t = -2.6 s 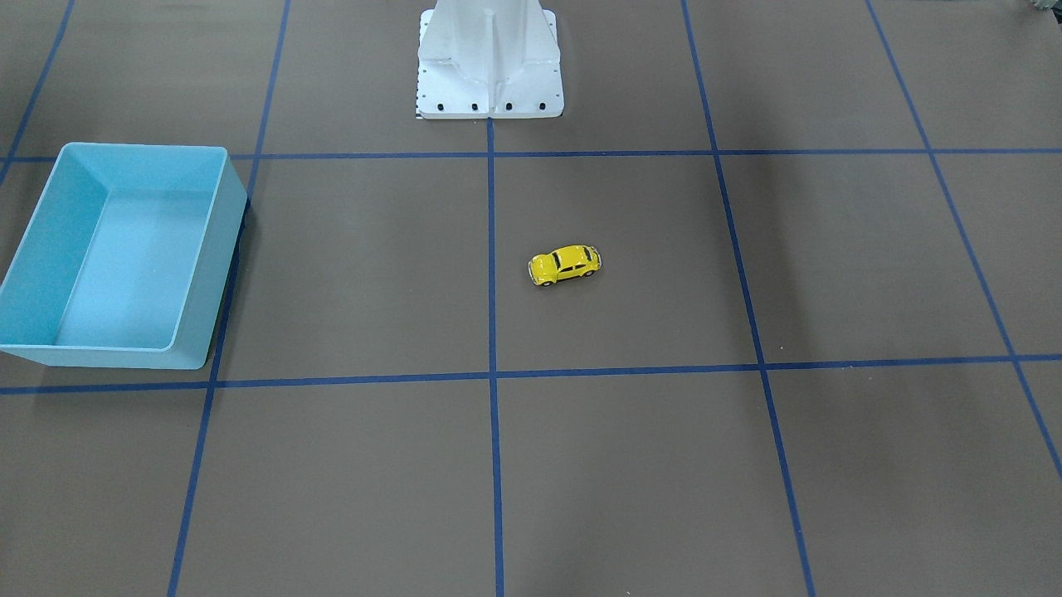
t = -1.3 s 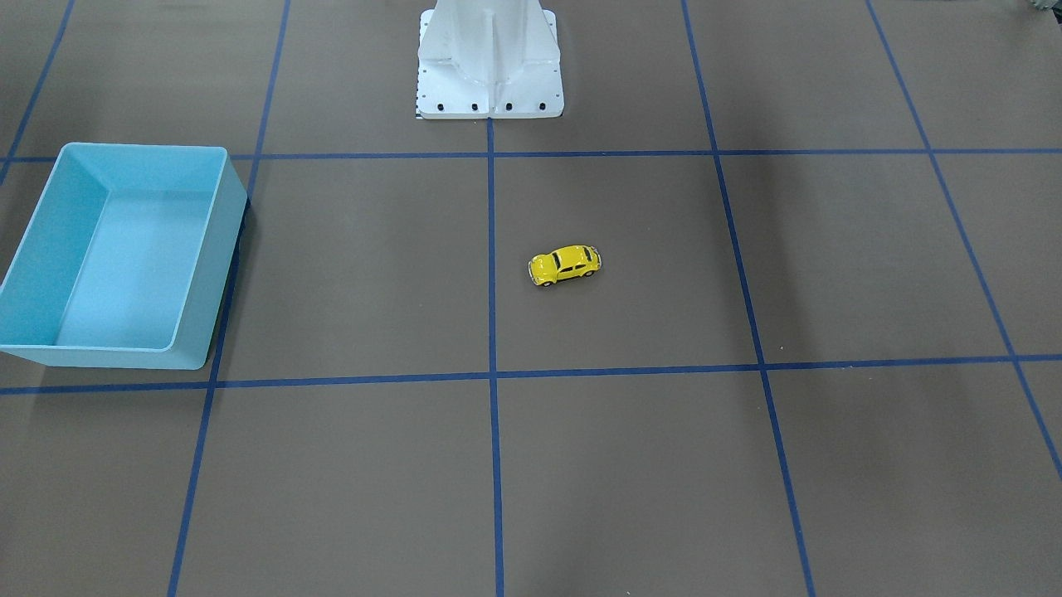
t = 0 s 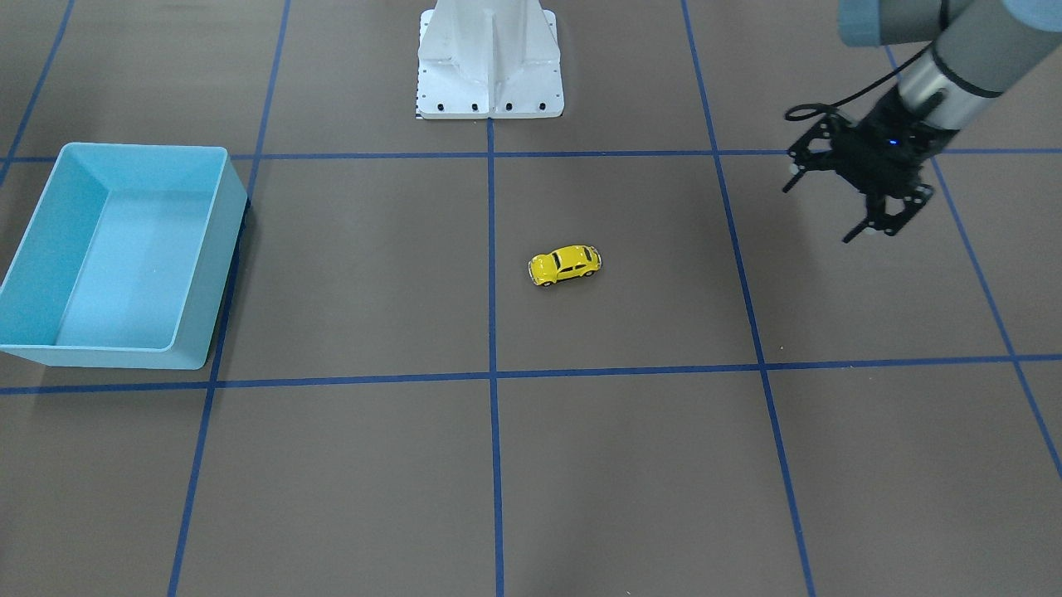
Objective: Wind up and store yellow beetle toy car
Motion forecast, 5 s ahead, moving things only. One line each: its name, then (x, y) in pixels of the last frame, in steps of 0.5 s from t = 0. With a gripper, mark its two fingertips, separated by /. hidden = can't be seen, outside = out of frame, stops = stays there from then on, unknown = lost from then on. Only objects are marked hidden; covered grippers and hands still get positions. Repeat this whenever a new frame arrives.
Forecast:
robot's left gripper: (845, 238)/(790, 193) (709, 225)/(671, 176) (639, 228)/(617, 180) (615, 232)/(599, 185) (588, 263)/(575, 216) (573, 276)/(557, 229) (558, 293)/(546, 246) stops

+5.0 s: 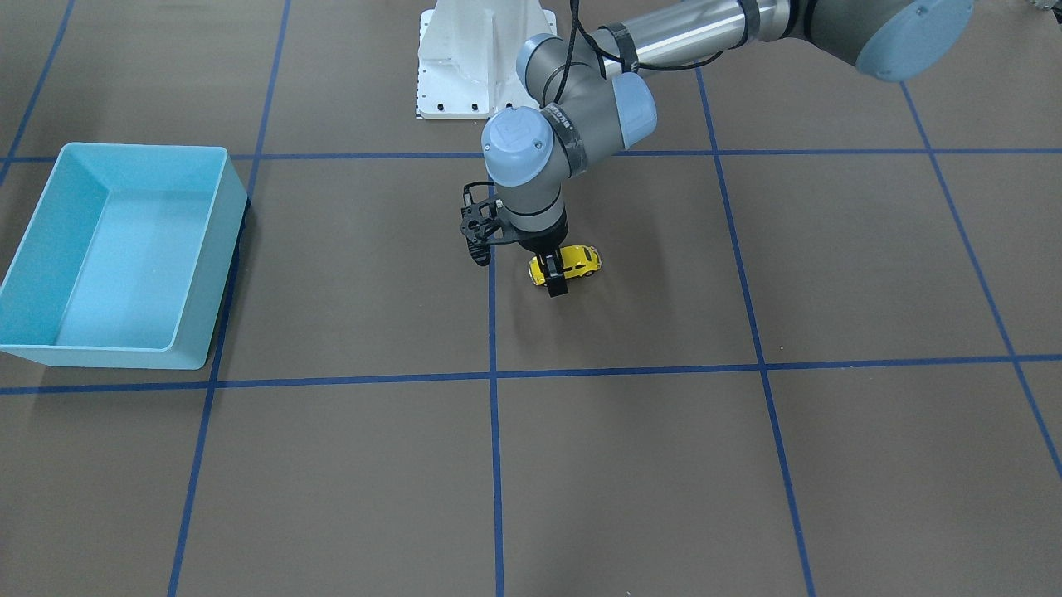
yellow beetle toy car: (564, 265) (562, 264) (565, 260) (601, 247) (638, 233) (667, 226) (688, 228) (704, 231) (707, 237) stops
robot's left gripper: (557, 289)/(546, 245) (556, 286)/(547, 249) (551, 279)/(545, 253) (564, 272)/(557, 245) (618, 249)/(612, 223) (659, 238)/(654, 214) (684, 236)/(681, 212) (693, 245)/(690, 221) (695, 253)/(692, 229) stops

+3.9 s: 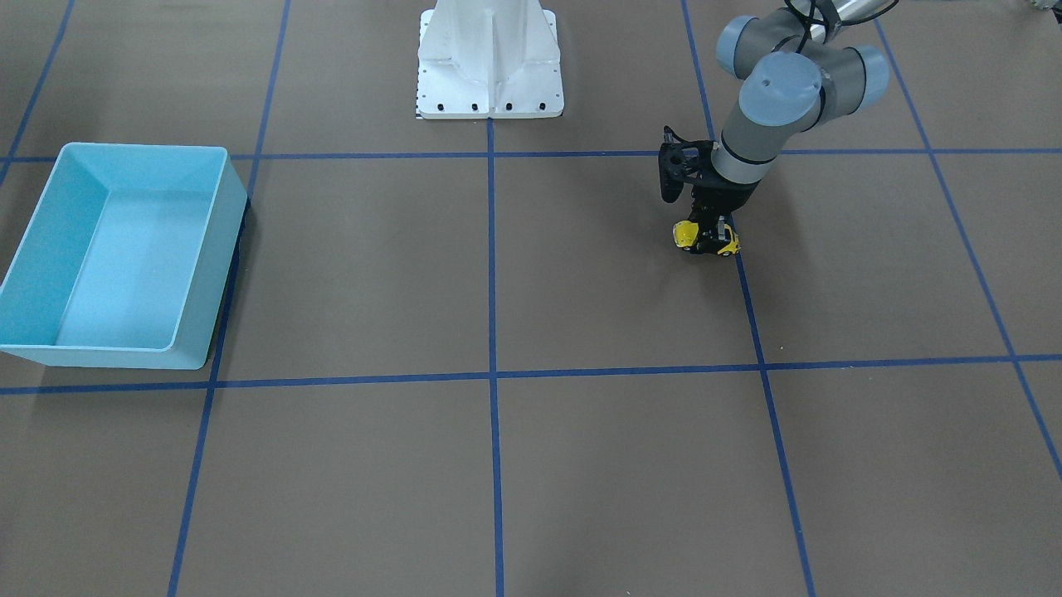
yellow beetle toy car: (707, 237) (709, 238) (711, 239) (714, 240) (721, 240) (728, 239) (734, 237) (740, 235) (746, 234) (752, 233) (757, 232)
robot's left gripper: (695, 252)/(692, 227) (696, 255)/(693, 231) (698, 255)/(695, 231) (701, 255)/(698, 231) (708, 254)/(705, 230) (715, 253)/(712, 230) (722, 252)/(718, 229) (726, 251)/(723, 227) (733, 249)/(729, 226) (738, 247)/(734, 224) (743, 246)/(739, 223)

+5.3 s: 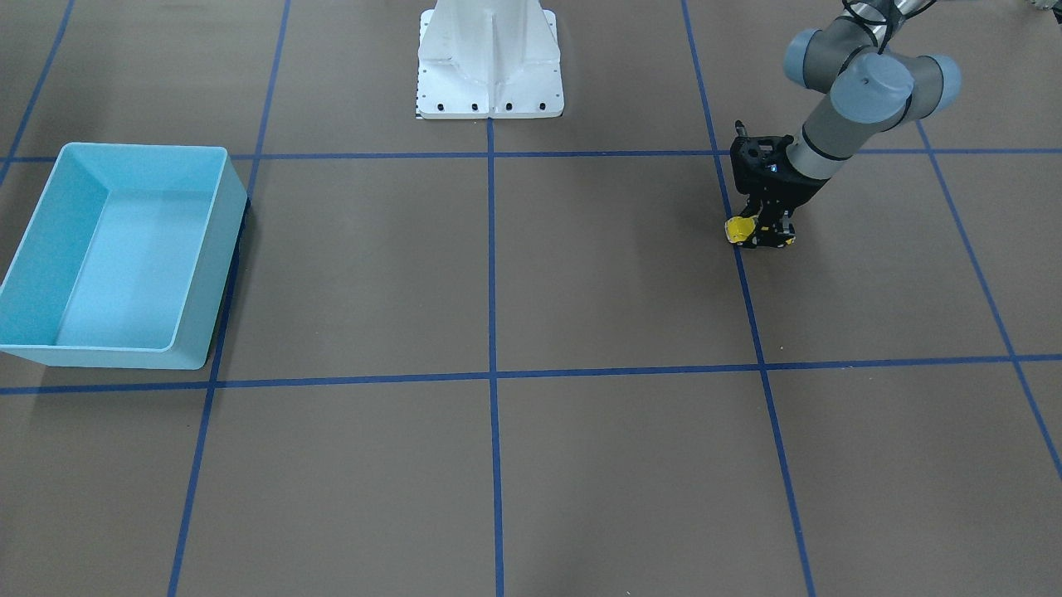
yellow beetle toy car: (760, 232) (724, 231) (689, 229) (606, 226) (489, 222) (371, 218) (357, 217) stops
robot's left gripper: (746, 246)/(742, 223) (748, 248)/(744, 224) (764, 257)/(756, 217) (811, 270)/(794, 223) (884, 285)/(855, 237) (1000, 283)/(945, 245) outside/(1040, 243) outside outside stops
robot's right gripper: outside outside outside outside outside outside outside outside (62, 168)/outside (201, 140)/(156, 196) (258, 148)/(225, 201)

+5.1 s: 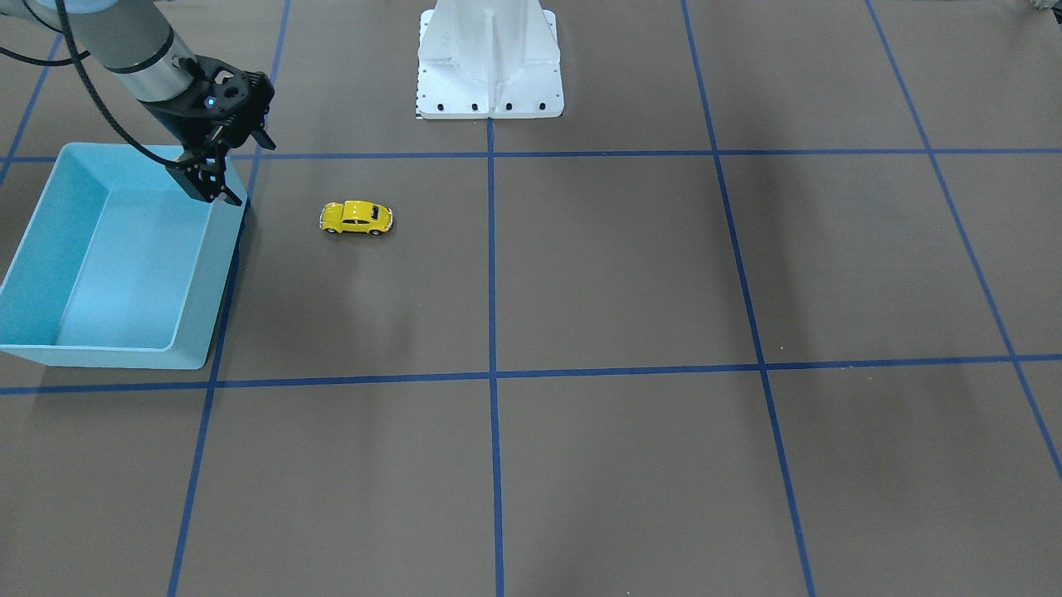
yellow beetle toy car: (357, 217) (357, 217) (357, 217) (357, 217) (357, 217) (357, 217) (352, 217) (288, 215) (224, 212) (162, 221) (102, 231)
robot's right gripper: (270, 151)/(240, 203) (325, 171)/(304, 219) (354, 175)/(339, 220) (363, 183)/(350, 226) (359, 190)/(345, 233) (363, 198)/(349, 241) (369, 201)/(360, 234) (354, 199)/(346, 222) (244, 201)/(232, 229) (126, 195)/(118, 223) (110, 219)/(104, 246)

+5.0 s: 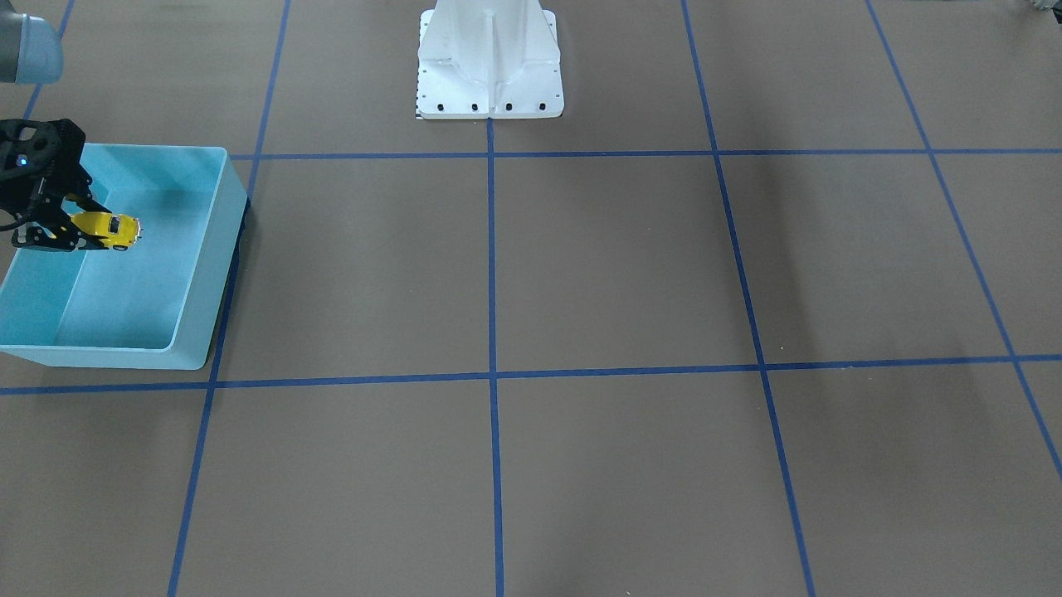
yellow beetle toy car: (101, 231) (120, 245) (138, 260) (151, 270) stops
robot's right gripper: (110, 218)/(103, 246) (143, 244)/(139, 270) (155, 245)/(152, 271) (151, 217)/(141, 270) (71, 185)/(30, 242) outside outside outside outside stops

